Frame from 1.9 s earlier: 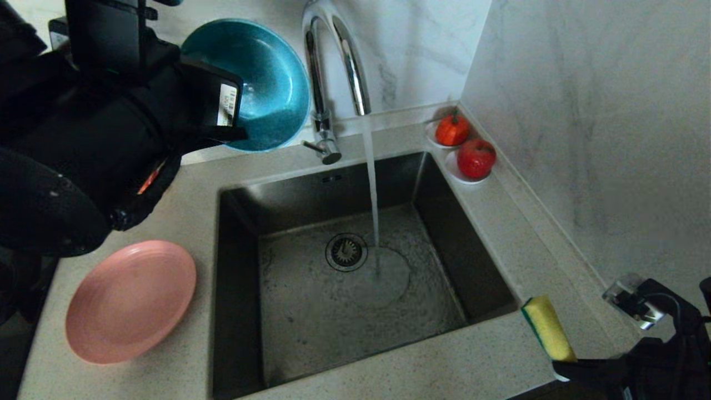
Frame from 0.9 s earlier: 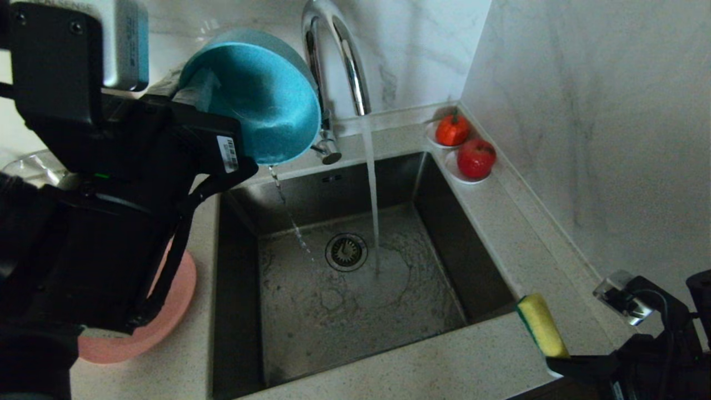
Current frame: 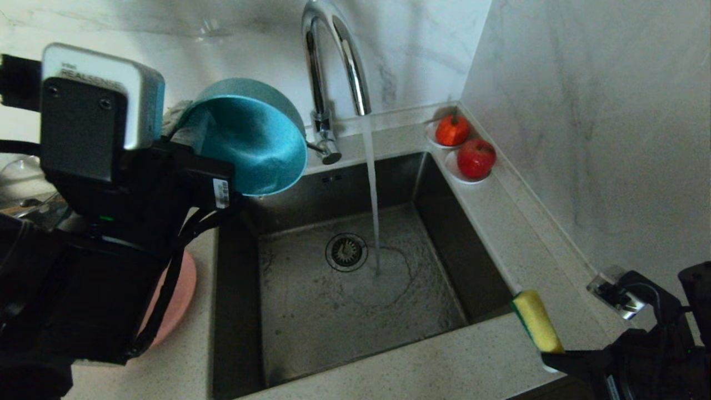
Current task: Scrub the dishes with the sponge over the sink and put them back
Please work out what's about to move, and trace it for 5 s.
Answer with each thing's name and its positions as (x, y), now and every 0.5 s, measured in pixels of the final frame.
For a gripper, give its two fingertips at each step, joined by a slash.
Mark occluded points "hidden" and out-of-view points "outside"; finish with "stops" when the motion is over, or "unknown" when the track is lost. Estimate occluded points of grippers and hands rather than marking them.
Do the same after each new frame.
blue bowl: (242, 137) (244, 195) (248, 209) (253, 212) (257, 214) (259, 206) (266, 200) (278, 199) (282, 204) (285, 210) (289, 216)
yellow and green sponge: (539, 330) (528, 332) (522, 332) (518, 332) (473, 349) (389, 360) (344, 353) (332, 341) (331, 301) (330, 259) (330, 218)
robot's left gripper: (201, 115)/(203, 116) (214, 161)/(216, 163) (211, 190)/(213, 191) (224, 170)/(227, 172) (233, 174)/(235, 175) (229, 167)/(231, 169) (236, 159)/(238, 161) (248, 163)/(250, 164) (250, 163)/(253, 164) (255, 172)/(257, 173) (257, 178)/(259, 180)
robot's right gripper: (547, 353)/(548, 352) (536, 354)/(536, 353) (536, 353)/(536, 352) (551, 356)/(551, 356) outside outside outside outside (331, 353)/(333, 353) (325, 290)/(326, 291) (336, 238)/(337, 239)

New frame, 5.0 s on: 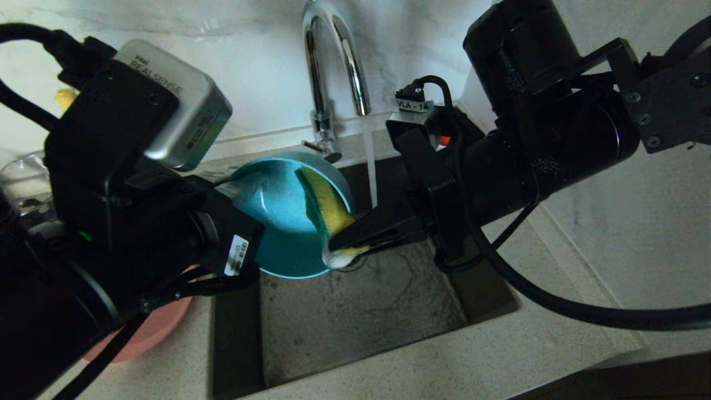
blue bowl: (289, 216) (287, 214) (285, 213) (283, 211) (285, 210) (286, 212) (284, 215) (277, 212) (276, 209) (277, 214) (278, 235)
yellow and green sponge: (330, 218) (315, 237) (300, 255) (288, 276) (309, 247) (317, 213) (291, 229) (280, 278) (303, 269) (322, 220) (342, 219)
robot's left gripper: (257, 178)/(259, 180) (258, 186)/(261, 187) (255, 183)/(257, 184) (250, 172)/(252, 173) (251, 174)/(253, 175) (253, 176)/(255, 178) (251, 180)/(254, 181) (245, 177)/(247, 178) (242, 174)/(244, 175) (243, 180)/(245, 181) (245, 201)/(247, 202)
robot's right gripper: (336, 238)/(337, 239) (319, 227)/(320, 228) (289, 265)/(291, 266) (288, 312)/(289, 313) (312, 276)/(313, 277) (318, 227)/(319, 228) (289, 236)/(291, 237) (276, 307)/(278, 308) (313, 296)/(314, 297) (325, 223)/(326, 225) (343, 230)/(345, 232)

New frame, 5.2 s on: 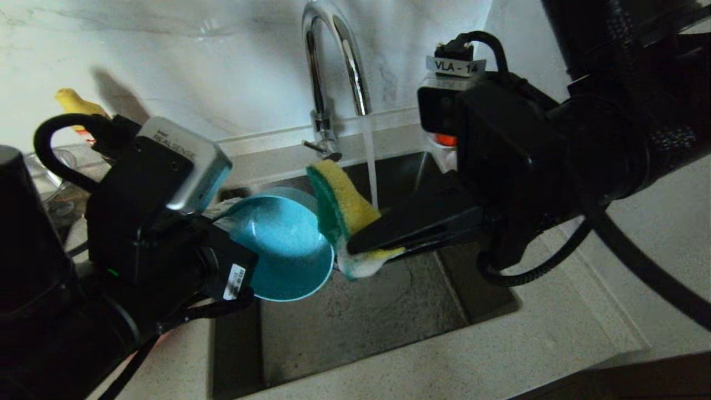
blue bowl: (279, 243) (293, 259) (303, 277) (314, 272) (328, 252) (339, 232) (337, 215) (342, 204) (349, 200) (349, 205) (323, 208)
yellow and green sponge: (350, 220) (439, 167) (543, 88) (595, 67) (614, 85) (631, 99) (636, 101) (638, 117) (649, 127) (655, 133) (655, 142)
robot's left gripper: (247, 211)/(249, 213) (263, 227)/(265, 228) (268, 256)/(270, 257) (287, 261)/(289, 261) (299, 248)/(301, 248) (313, 241)/(314, 240) (310, 228)/(311, 228) (316, 218)/(317, 218) (325, 212)/(327, 212) (323, 219)/(325, 219) (293, 222)/(295, 221)
robot's right gripper: (353, 237)/(354, 239) (446, 198)/(446, 201) (589, 88)/(587, 92) (627, 78)/(624, 82) (637, 116)/(634, 120) (676, 126)/(673, 130) (684, 130)/(681, 133) (680, 148)/(677, 151) (708, 169)/(704, 172) outside outside/(710, 194)

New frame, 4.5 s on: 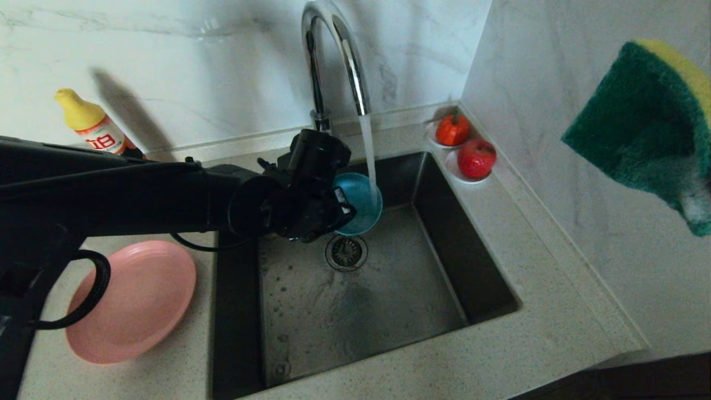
blue bowl: (351, 204) (324, 208) (292, 209) (259, 206) (243, 168) (226, 129) (211, 94) (208, 80) (204, 84) (204, 122) (215, 195)
yellow and green sponge: (655, 132) (655, 141) (652, 150) (648, 157) (642, 157) (637, 157) (628, 155) (620, 151) (625, 152) (633, 154) (638, 155)
robot's left gripper: (325, 218)/(326, 217) (296, 222)/(297, 222) (258, 213)/(259, 212) (223, 201)/(225, 202) (214, 148)/(216, 148) (192, 101)/(195, 102) (172, 82)/(175, 83) (167, 68)/(170, 68) (158, 63)/(161, 63) (174, 97)/(177, 97) (197, 155)/(199, 156)
robot's right gripper: outside outside/(710, 195) outside/(710, 194) (694, 196)/(691, 198) (694, 195)/(691, 197) (674, 199)/(671, 200) (662, 192)/(660, 194) (649, 187)/(646, 189) (657, 183)/(655, 185) (672, 192)/(670, 194) (678, 192)/(675, 193)

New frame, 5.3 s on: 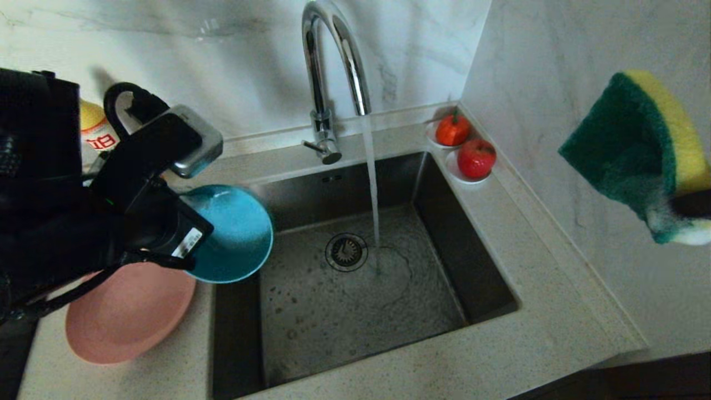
blue bowl: (221, 233) (217, 249) (191, 260) (105, 260) (49, 273) (21, 279) (5, 291) (1, 309) stops
yellow and green sponge: (640, 156) (630, 164) (618, 172) (602, 180) (583, 183) (574, 185) (568, 189) (564, 192) stops
robot's left gripper: (202, 199)/(204, 200) (225, 259)/(227, 260) (168, 259)/(170, 259) (74, 273)/(76, 273) outside outside outside outside outside outside outside
robot's right gripper: (677, 194)/(675, 196) (669, 202)/(667, 203) (644, 208)/(642, 209) (624, 211)/(622, 212) (599, 211)/(599, 212) (593, 213)/(593, 214) (584, 216)/(583, 217) (581, 217)/(581, 219) stops

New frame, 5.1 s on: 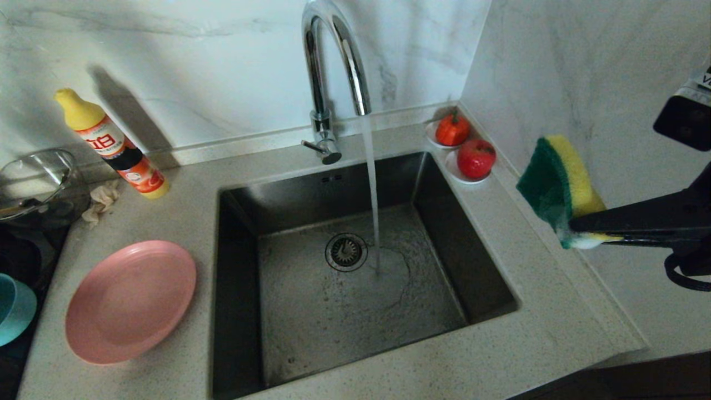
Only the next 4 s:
yellow and green sponge: (561, 192) (559, 192) (558, 194) (556, 199) (555, 201) (554, 204) stops
robot's left gripper: outside outside outside outside (21, 310)/(75, 252) (34, 327)/(94, 276) (47, 337)/(104, 285) (55, 328)/(109, 277) (66, 330)/(119, 281)
robot's right gripper: (578, 218)/(577, 219) (576, 218)/(576, 219) (574, 220)/(574, 221) (573, 224)/(572, 225) (571, 226)/(570, 227) (569, 229)/(569, 230) stops

